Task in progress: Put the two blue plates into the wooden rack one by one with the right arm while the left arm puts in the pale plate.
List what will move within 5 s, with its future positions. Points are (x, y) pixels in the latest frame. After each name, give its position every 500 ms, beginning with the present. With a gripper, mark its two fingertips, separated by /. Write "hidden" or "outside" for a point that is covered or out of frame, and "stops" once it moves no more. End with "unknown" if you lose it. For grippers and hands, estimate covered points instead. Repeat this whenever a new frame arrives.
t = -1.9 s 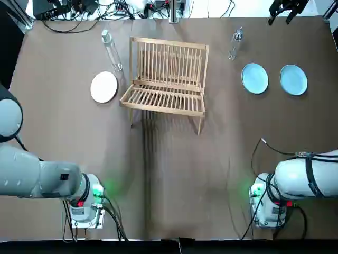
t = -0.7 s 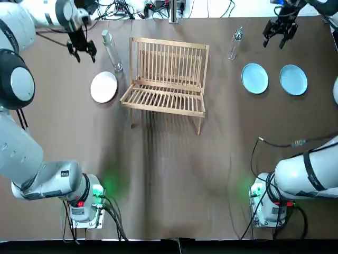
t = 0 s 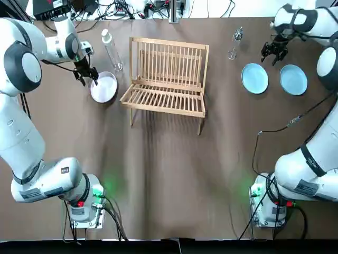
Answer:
pale plate: (104, 87) (104, 87) (104, 87) (101, 84) (93, 79) (93, 78) (107, 81) (121, 84) (132, 87) (140, 89) (141, 90)
blue plate: (255, 78) (255, 78) (255, 78) (254, 80) (259, 82) (257, 82) (231, 84) (206, 87) (196, 88) (189, 89) (189, 92)
left gripper: (84, 86)/(97, 85) (88, 89)/(94, 88) (91, 90)/(93, 89) (87, 85)/(89, 84) (77, 78)/(79, 77) (76, 78)/(78, 77) (90, 81)/(91, 79) (103, 83)/(105, 82) (114, 86)/(115, 85) (121, 87)/(125, 86) (114, 80)/(125, 77)
right gripper: (262, 62)/(273, 65) (263, 70)/(273, 72) (261, 77)/(268, 79) (264, 81)/(266, 81) (270, 81)/(272, 81) (270, 80)/(272, 80) (247, 84)/(248, 85) (224, 88)/(224, 90) (214, 90)/(214, 92) (206, 93)/(206, 95) (205, 94)/(206, 96)

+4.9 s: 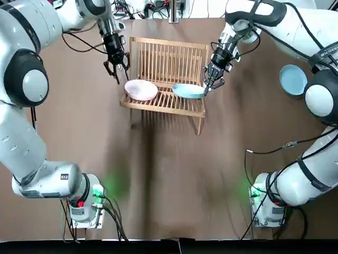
blue plate: (294, 80) (294, 80) (294, 80) (294, 80) (294, 80) (294, 80) (294, 80) (294, 80) (290, 83) (285, 87) (280, 91)
left gripper: (119, 84)/(128, 81) (102, 69)/(117, 66) outside outside outside outside outside outside outside outside outside
right gripper: (205, 94)/(205, 96) (203, 94)/(206, 97) (226, 82)/(228, 84) (250, 72)/(254, 74) (275, 69)/(281, 70) (291, 69)/(297, 70) (297, 73)/(302, 74) (303, 77)/(306, 77) (302, 81)/(304, 81) (297, 85)/(299, 86) (291, 89)/(293, 89)

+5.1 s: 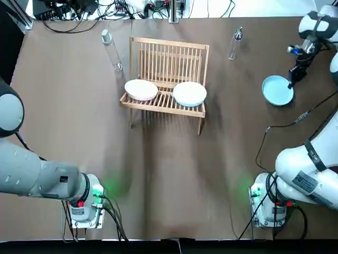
blue plate: (278, 91) (273, 84) (258, 79) (229, 78) (207, 79) (197, 84) (192, 88) stops
right gripper: (289, 88)/(290, 88) (286, 83)/(287, 83) (273, 79)/(275, 79) (245, 78)/(247, 79) (223, 80)/(224, 81) (213, 85)/(215, 87) (211, 86)/(215, 89) (221, 75)/(227, 78) (233, 62)/(241, 65) (255, 30)/(266, 35) (268, 5)/(284, 9)

